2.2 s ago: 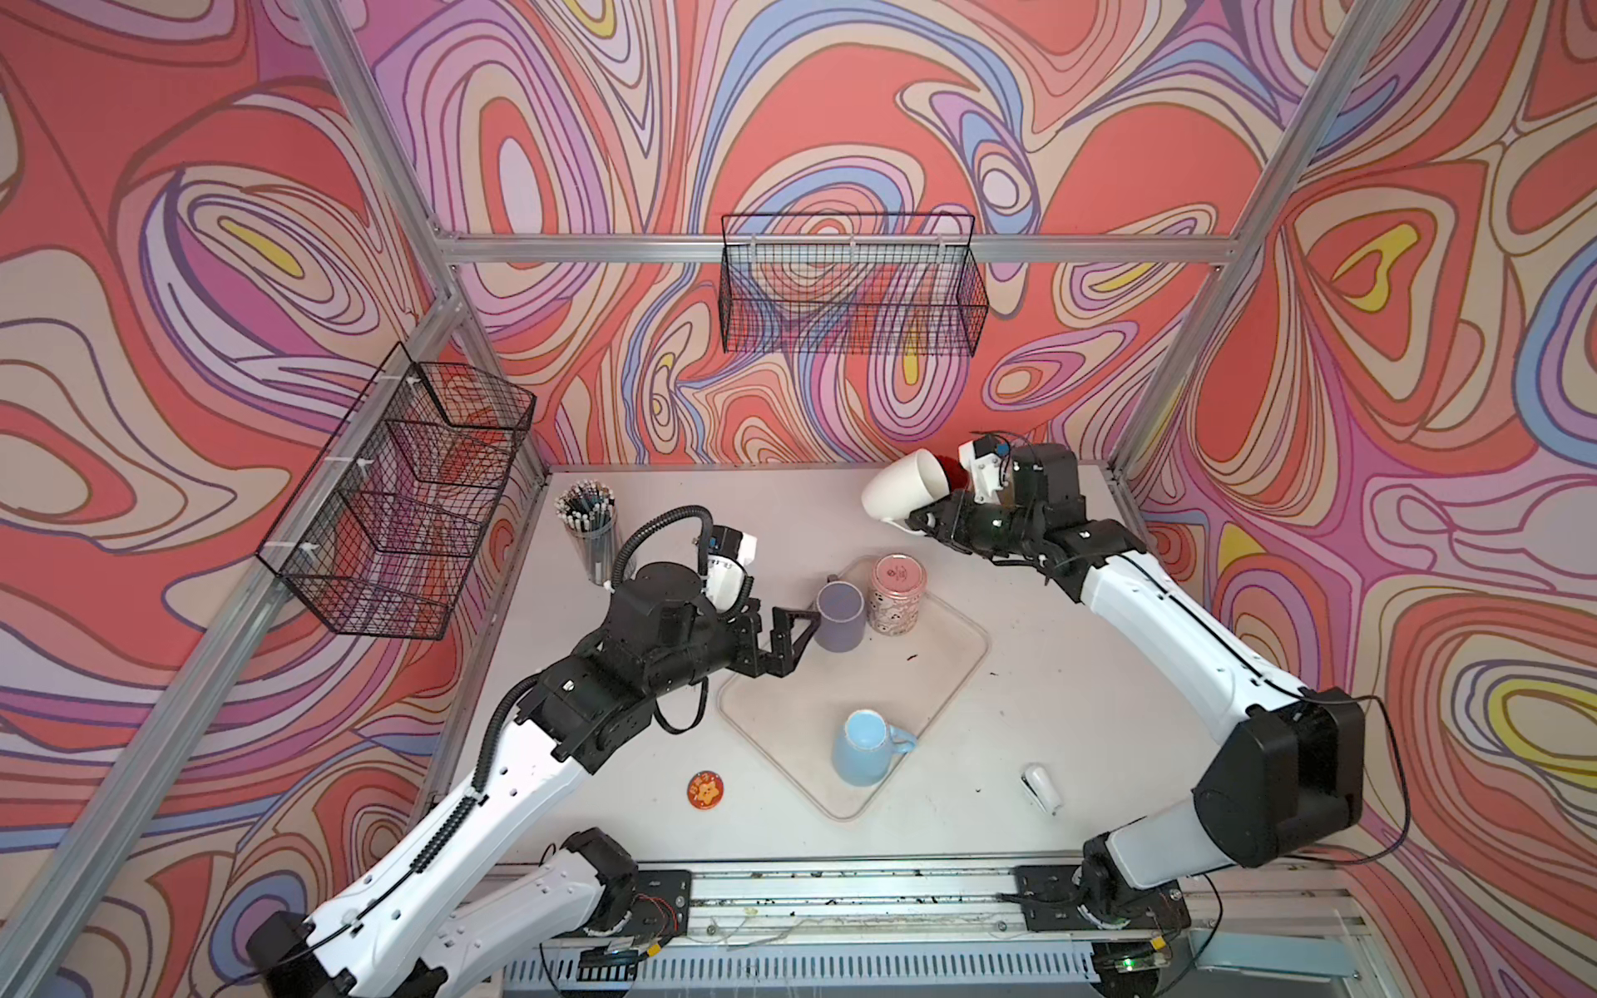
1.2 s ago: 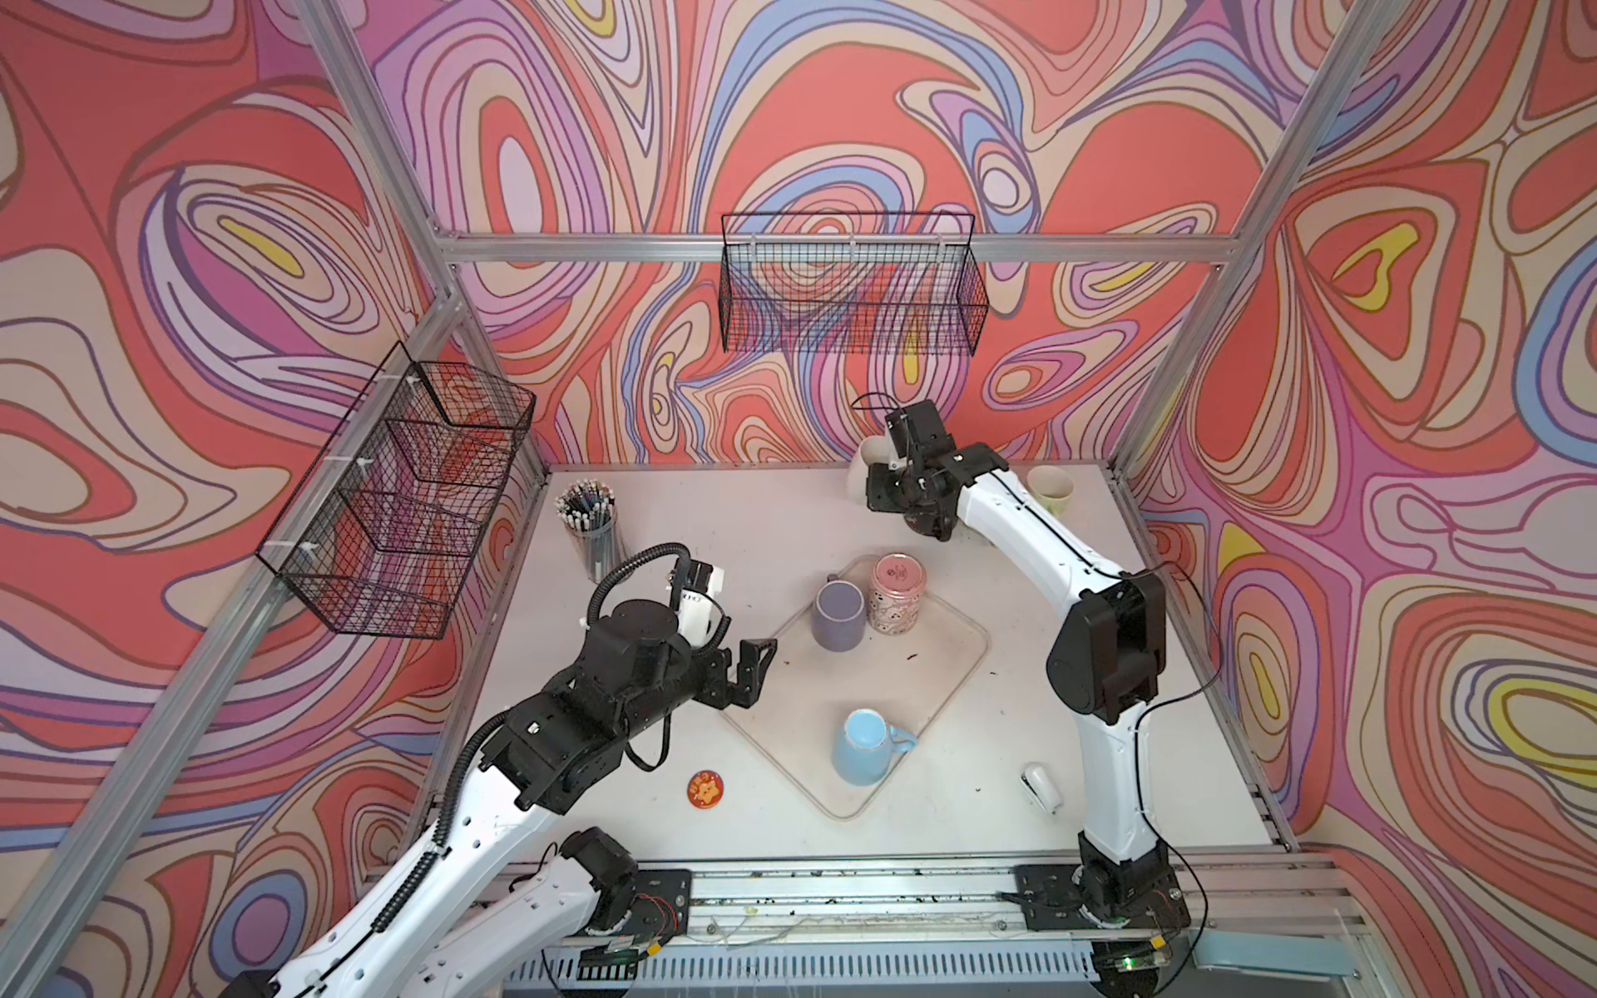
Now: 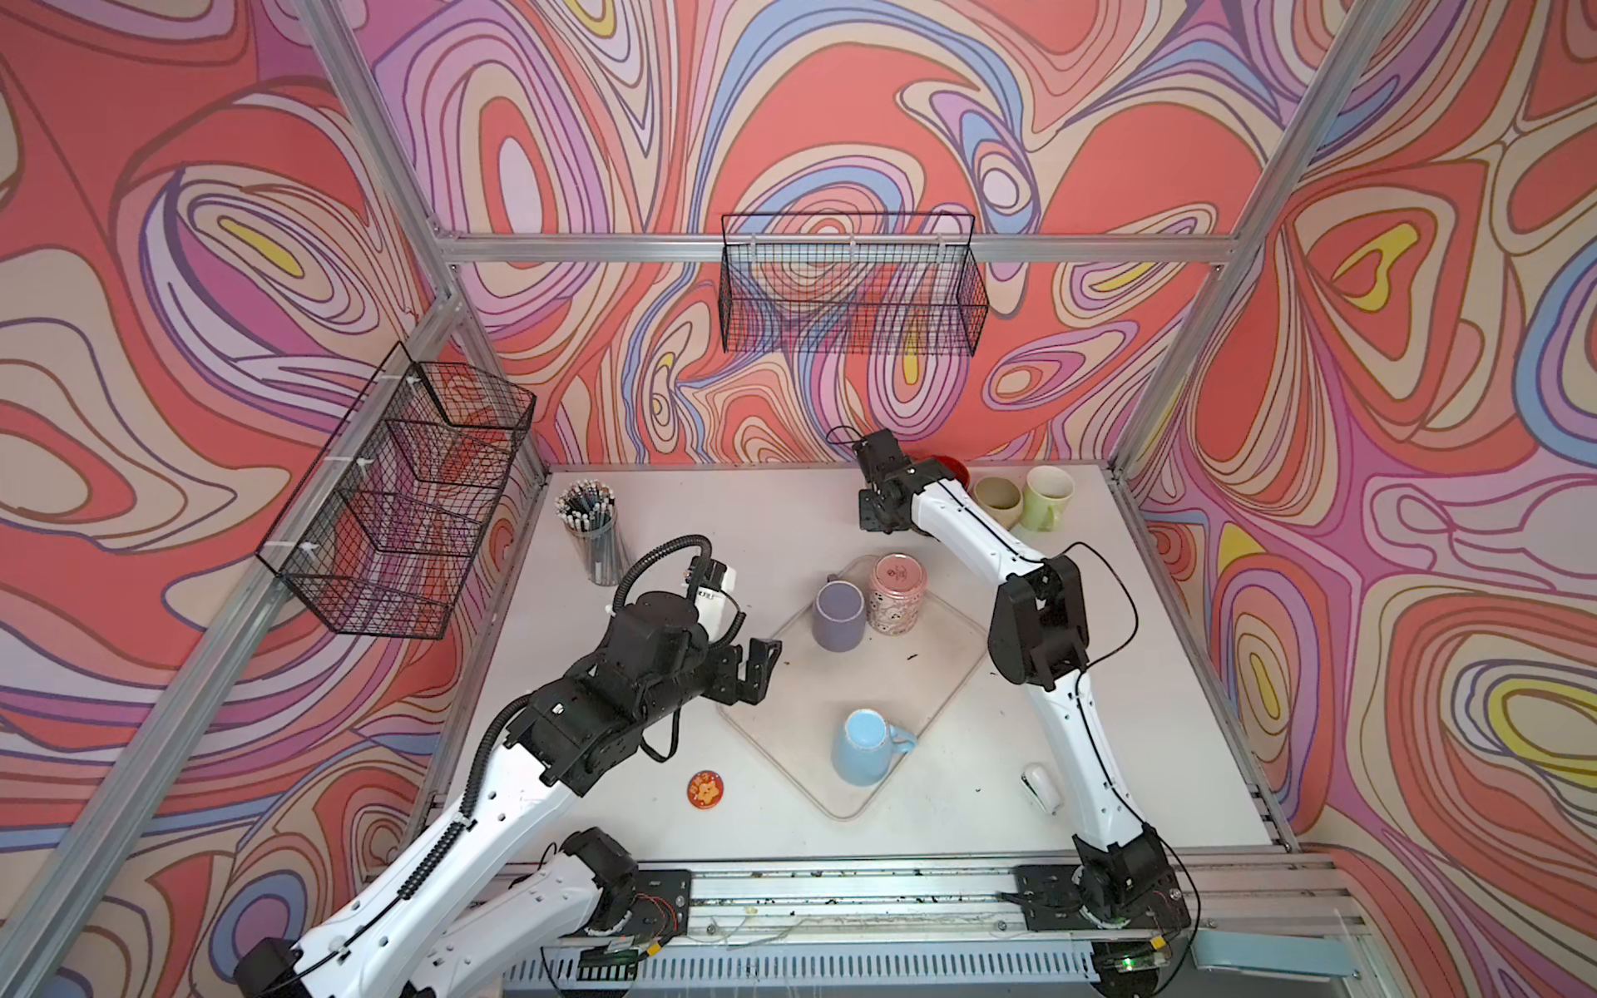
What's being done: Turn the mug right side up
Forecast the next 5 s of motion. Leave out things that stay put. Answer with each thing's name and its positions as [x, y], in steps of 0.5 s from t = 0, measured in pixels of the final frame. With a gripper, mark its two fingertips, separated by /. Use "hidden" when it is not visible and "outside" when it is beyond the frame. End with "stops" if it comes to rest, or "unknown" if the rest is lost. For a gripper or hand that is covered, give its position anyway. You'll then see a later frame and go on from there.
light blue mug: [866, 746] [866, 746] [866, 746] [866, 746] [866, 746] [866, 746] [869, 741] [871, 725] [866, 704] [861, 688] [855, 685]
robot's left gripper: [716, 628]/[779, 647] [717, 628]/[781, 647] [720, 630]/[783, 649] [742, 645]/[789, 661] [776, 681]/[814, 703] [791, 727]/[839, 765] [813, 732]/[864, 767] [816, 727]/[869, 756] [794, 715]/[849, 733] [793, 706]/[847, 719] [780, 693]/[834, 702]
robot's right gripper: [884, 515]/[889, 515] [885, 519]/[890, 519] [879, 518]/[897, 517] [886, 512]/[912, 510] [907, 526]/[936, 525] [920, 569]/[948, 569] [924, 588]/[951, 590] [916, 609]/[943, 608] [886, 649]/[909, 645] [884, 691]/[903, 686] [859, 712]/[875, 709]

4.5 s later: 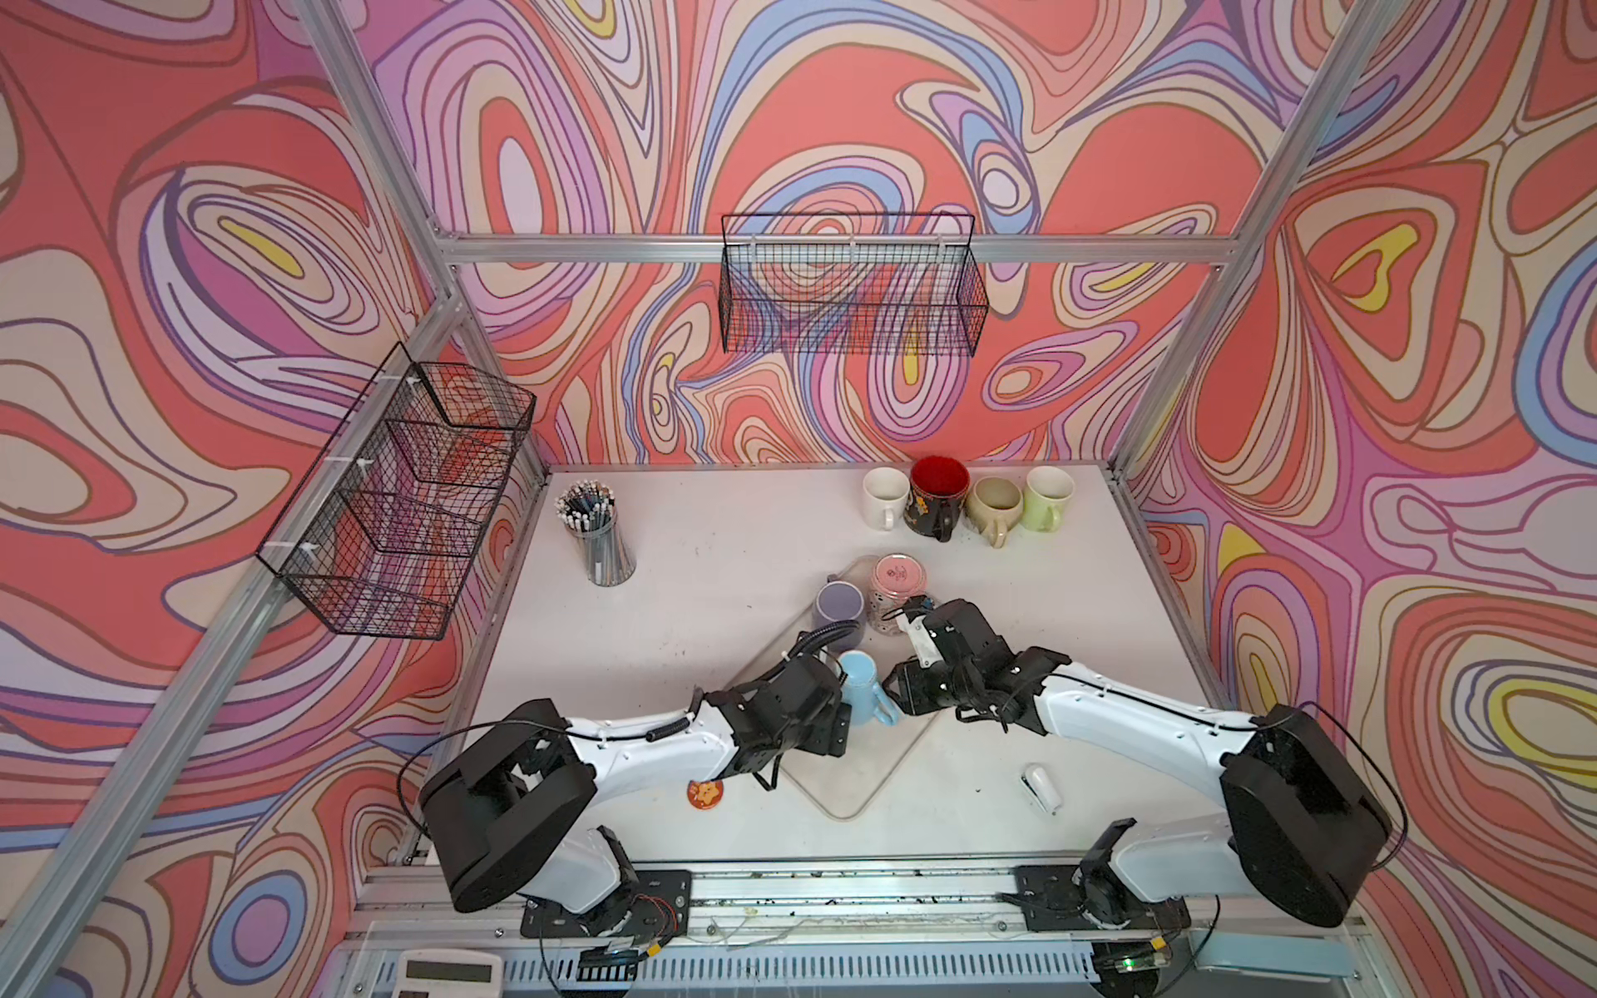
robot's left gripper: [793, 706]/[847, 720] [782, 694]/[836, 703] [757, 691]/[812, 699] [775, 693]/[831, 707] [771, 687]/[832, 700] [708, 713]/[774, 715] [714, 730]/[777, 734] [718, 732]/[780, 737] [714, 731]/[776, 735] [710, 728]/[772, 732] [702, 720]/[766, 722]
robot's right gripper: [884, 688]/[903, 683] [861, 711]/[877, 707] [846, 718]/[865, 715] [869, 709]/[893, 707] [892, 691]/[919, 691] [839, 695]/[871, 696] [829, 700]/[858, 703] [845, 700]/[851, 701] stops

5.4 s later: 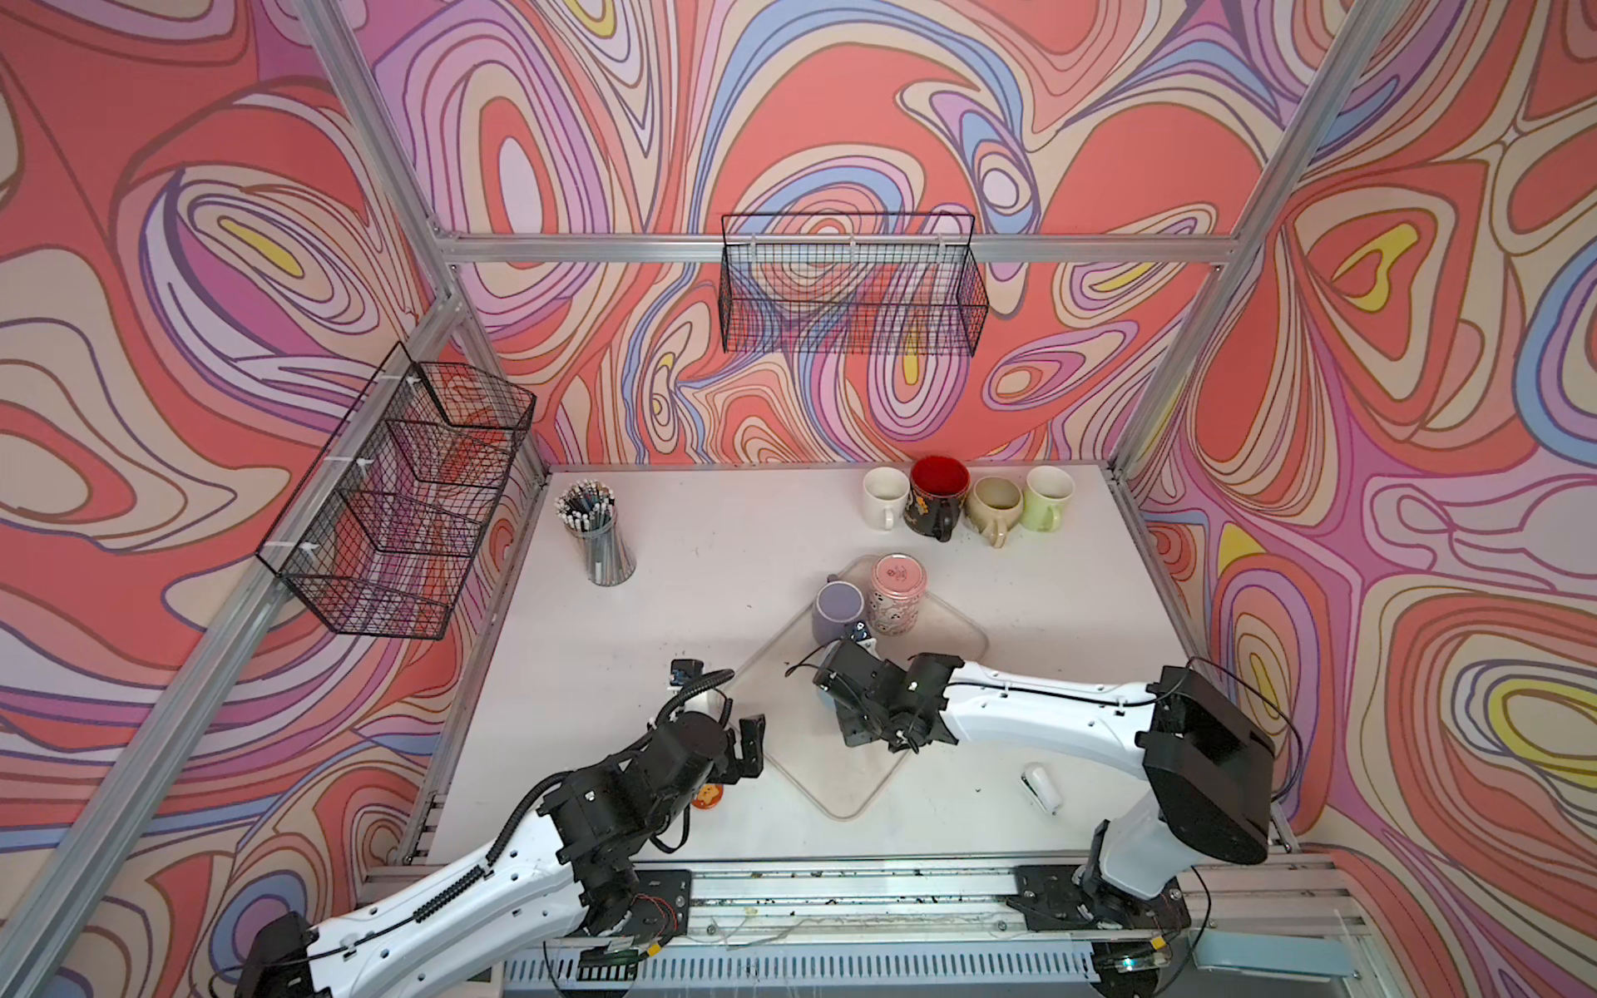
light blue mug: [846, 681] [851, 681] hidden hidden hidden hidden [853, 631] [851, 605] [837, 587] [823, 575] [816, 578]
robot's left gripper: [698, 717]/[762, 719] [698, 718]/[763, 721] [699, 722]/[763, 726] [699, 723]/[763, 727] [699, 724]/[763, 726] [707, 732]/[769, 732] [752, 723]/[799, 726] [792, 701]/[821, 711] [811, 648]/[829, 654] [823, 634]/[832, 640] [822, 630]/[828, 637]
robot's right gripper: [848, 714]/[874, 707] [835, 694]/[862, 689] [852, 693]/[868, 691] [851, 689]/[866, 687] [860, 685]/[864, 684] [861, 677]/[866, 676] [868, 663]/[873, 662] [859, 636]/[862, 636] [849, 617]/[851, 617] [836, 604]/[838, 604] [831, 612]/[832, 611]

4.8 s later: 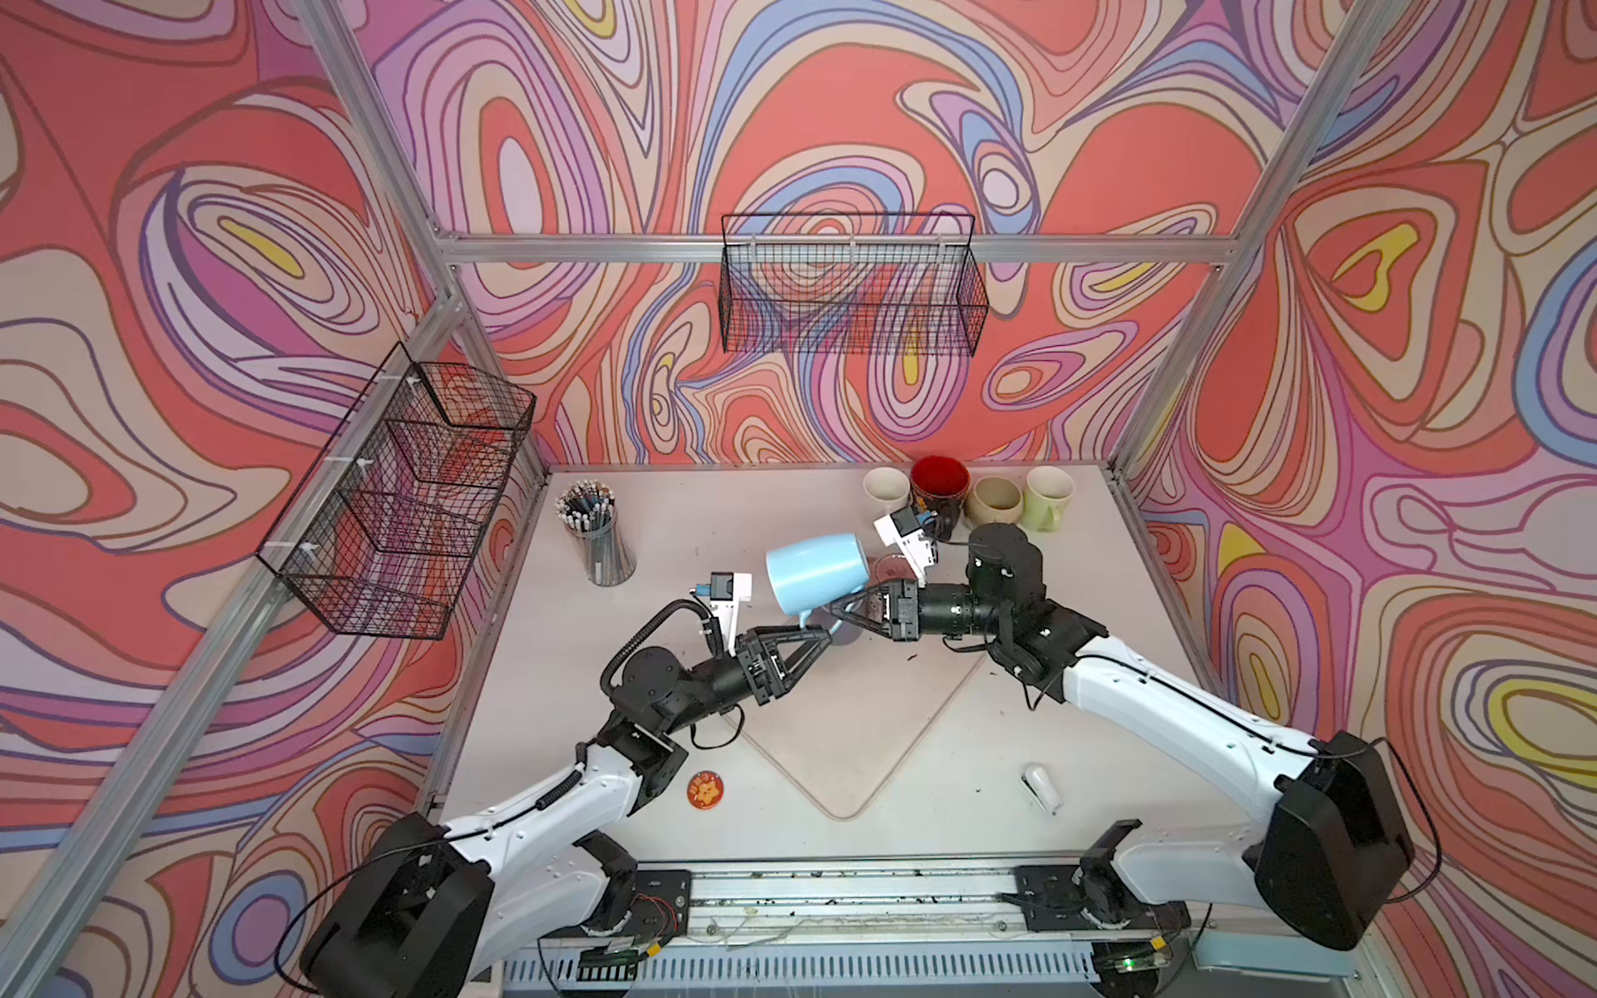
light blue mug: [816, 576] [816, 581] [817, 583] [809, 591] [791, 595] [791, 564] [804, 525] [818, 499] [819, 491] hidden hidden
robot's left gripper: [821, 631]/[829, 638] [822, 631]/[826, 635] [823, 631]/[824, 632] [811, 636]/[814, 638] [791, 650]/[796, 649] [793, 599]/[800, 598] [798, 556]/[806, 555] [806, 525]/[815, 525] [809, 515]/[817, 516] [814, 522]/[822, 524] [817, 533]/[824, 534]
robot's right gripper: [832, 607]/[833, 607] [831, 617]/[832, 616] [831, 617]/[832, 616] [829, 627]/[841, 623] [854, 618]/[874, 612] [884, 618]/[925, 610] [915, 611]/[970, 603] [908, 632]/[962, 625] [893, 649]/[943, 638] stops

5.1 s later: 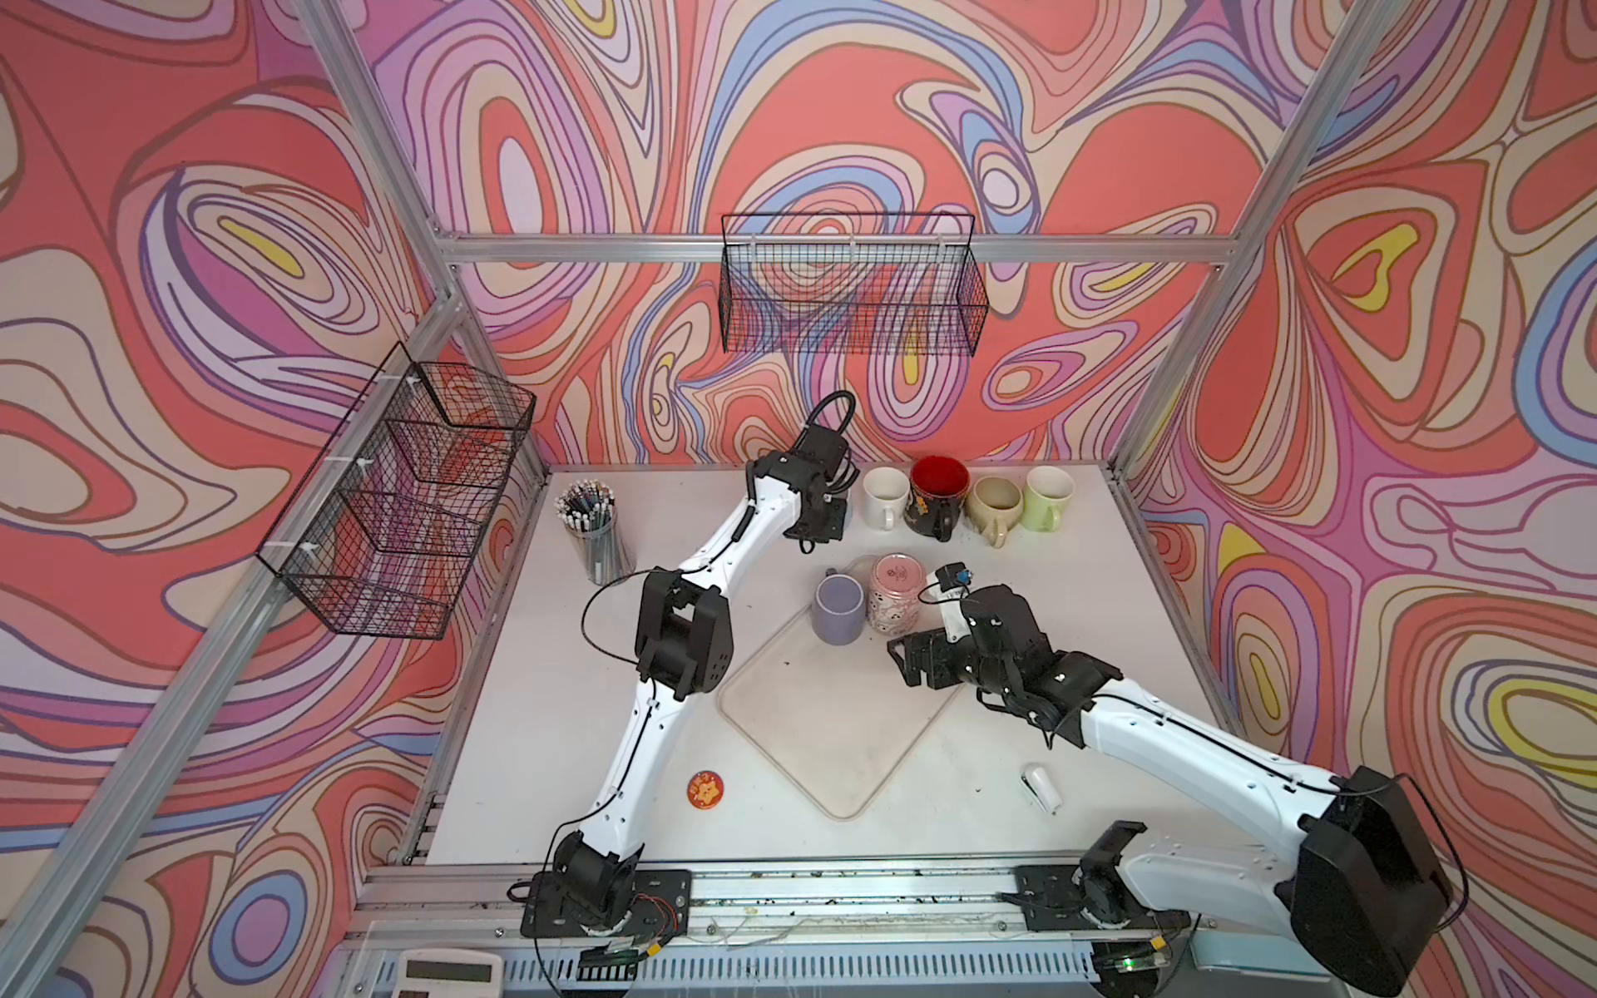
robot's left gripper: [819, 531]/[826, 532] [822, 535]/[829, 536] [822, 535]/[829, 536] [822, 527]/[834, 528] [823, 520]/[838, 521] [826, 518]/[840, 518] [826, 515]/[847, 516] [821, 502]/[847, 503] [787, 518]/[816, 519] [743, 578]/[774, 579] [723, 601]/[757, 605]
robot's right gripper: [889, 646]/[939, 634] [890, 646]/[941, 634] [891, 647]/[941, 634] [892, 644]/[943, 632] [893, 645]/[943, 633] [893, 646]/[943, 633] [892, 642]/[943, 630] [903, 633]/[956, 622] [911, 610]/[966, 601] [880, 569]/[938, 558] [877, 548]/[927, 539]

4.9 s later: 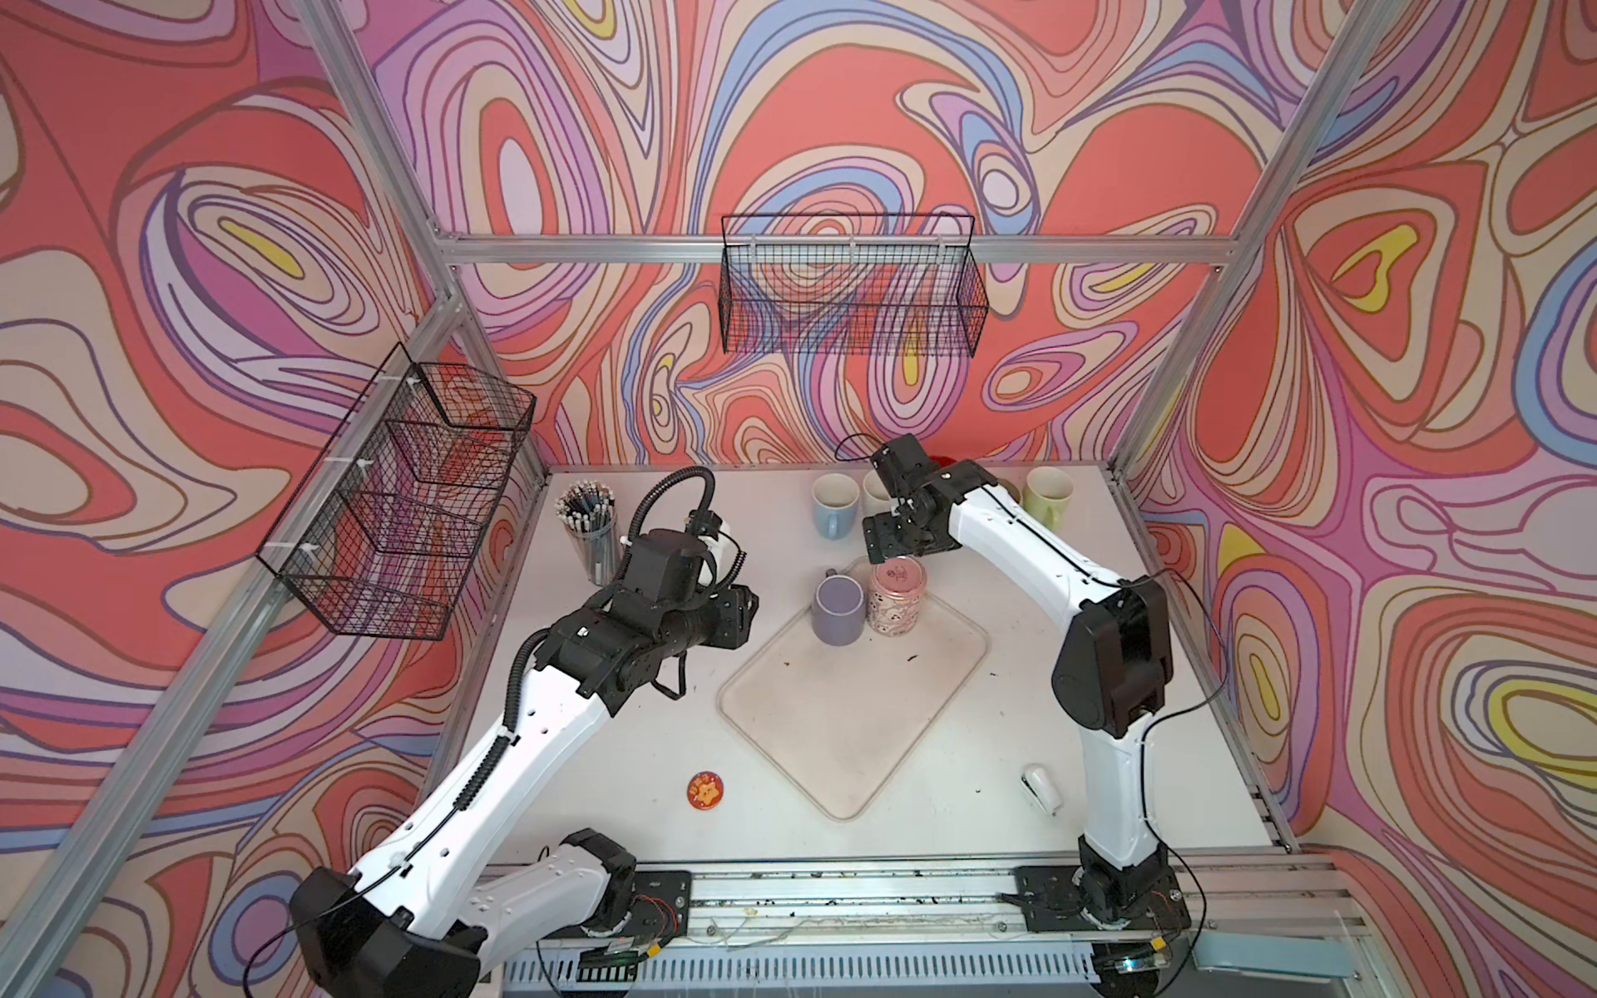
pink patterned mug: [896, 596] [910, 606] [929, 628] [923, 639] [923, 639] [923, 639] [928, 643] [926, 661] [921, 670] [897, 675] [846, 689]
robot's left gripper: [723, 597]/[757, 601] [725, 602]/[759, 606] [728, 605]/[762, 609] [729, 606]/[762, 610] [729, 606]/[762, 610] [729, 606]/[762, 610] [730, 608]/[763, 612] [733, 609]/[766, 613] [736, 611]/[769, 615] [748, 618]/[780, 624] [752, 633]/[783, 639]
robot's right gripper: [877, 549]/[929, 540] [883, 557]/[931, 548] [903, 592]/[948, 583] [886, 594]/[914, 590] [859, 608]/[886, 603] [894, 596]/[927, 590] [924, 595]/[957, 589] [947, 623]/[978, 617] [962, 640]/[991, 635] [945, 659]/[971, 656] [888, 684]/[910, 679]

